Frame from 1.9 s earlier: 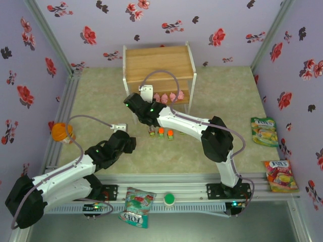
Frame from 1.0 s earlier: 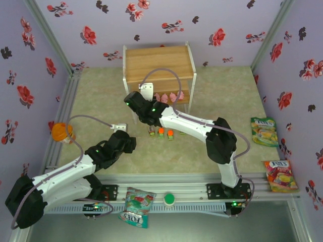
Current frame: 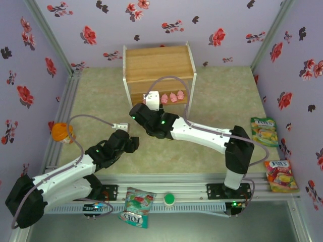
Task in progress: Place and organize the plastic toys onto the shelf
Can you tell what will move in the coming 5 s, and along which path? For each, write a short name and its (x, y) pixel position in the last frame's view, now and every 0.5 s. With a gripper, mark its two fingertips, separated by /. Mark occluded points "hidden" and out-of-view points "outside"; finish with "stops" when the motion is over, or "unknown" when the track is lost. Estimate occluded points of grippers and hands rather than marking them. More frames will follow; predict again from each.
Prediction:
robot's left gripper: (126, 138)/(136, 138) (126, 140)/(139, 141) (133, 131)/(147, 134) (135, 130)/(149, 134) (135, 130)/(150, 134) (135, 130)/(150, 134) stops
robot's right gripper: (148, 106)/(156, 105) (161, 115)/(172, 115) (172, 122)/(183, 123) (178, 126)/(190, 128) (179, 130)/(189, 131) (180, 130)/(189, 131) (180, 130)/(188, 131) (179, 131)/(187, 131) (180, 131)/(186, 132) (181, 131)/(185, 131) (182, 128)/(186, 128)

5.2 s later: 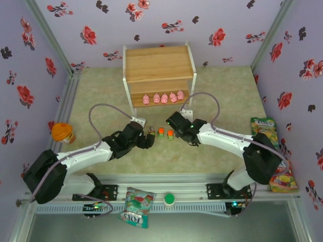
robot's right gripper: (182, 128)/(187, 129) (183, 122)/(187, 122) (182, 112)/(187, 112) (183, 98)/(189, 98) (179, 86)/(184, 86) (179, 75)/(185, 74) (180, 71)/(186, 71) (181, 70)/(187, 70) (180, 72)/(186, 71) stops

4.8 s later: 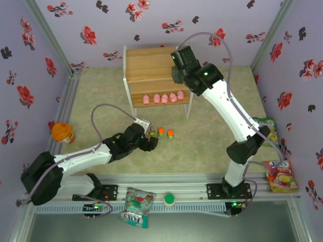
robot's right gripper: (179, 72)/(186, 71) (179, 69)/(187, 68) (180, 68)/(189, 67) (176, 75)/(186, 73) (179, 97)/(187, 95) (175, 111)/(183, 110) (172, 120)/(180, 120) (169, 126)/(177, 126) (168, 131)/(176, 131) (167, 133)/(175, 133) (168, 137)/(175, 136)

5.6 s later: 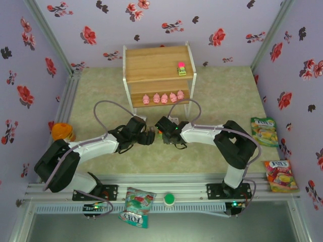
robot's left gripper: (137, 132)/(151, 135) (138, 133)/(152, 136) (138, 133)/(153, 136) (139, 133)/(153, 136) (139, 133)/(153, 136) (141, 133)/(155, 137) (145, 133)/(159, 138) stops
robot's right gripper: (168, 138)/(174, 137) (168, 138)/(174, 138) (169, 138)/(174, 138) (171, 138)/(176, 138) (173, 133)/(177, 133) (174, 124)/(179, 124) (173, 114)/(179, 114) (172, 101)/(177, 100) (166, 89)/(172, 88) (166, 76)/(173, 75) (166, 72)/(173, 71)

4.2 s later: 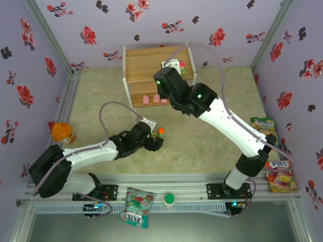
robot's left gripper: (148, 133)/(161, 139) (147, 132)/(161, 139) (147, 132)/(161, 139) (147, 132)/(161, 139) (147, 132)/(161, 139) (147, 132)/(161, 139) (147, 132)/(161, 139) (147, 132)/(161, 139) (146, 132)/(160, 138) (143, 130)/(157, 136) (139, 128)/(153, 133)
robot's right gripper: (165, 83)/(171, 82) (166, 73)/(172, 72) (167, 72)/(173, 71) (166, 72)/(173, 71) (167, 72)/(174, 71) (167, 73)/(175, 73) (166, 73)/(176, 72) (165, 72)/(175, 71) (164, 72)/(174, 71) (167, 78)/(177, 76) (169, 94)/(178, 93)

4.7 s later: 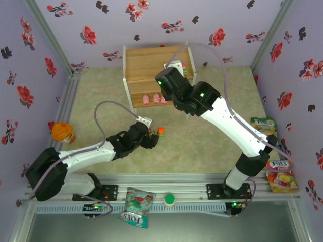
robot's left gripper: (141, 130)/(156, 135) (138, 128)/(152, 132) (136, 131)/(150, 135) (138, 132)/(150, 134) (141, 130)/(153, 131) (144, 128)/(156, 129) (143, 129)/(155, 129) (144, 133)/(155, 133) (141, 135)/(153, 135) stops
robot's right gripper: (168, 85)/(178, 83) (170, 100)/(179, 99) (173, 115)/(181, 114) (175, 122)/(182, 122) (177, 124)/(184, 124) stops

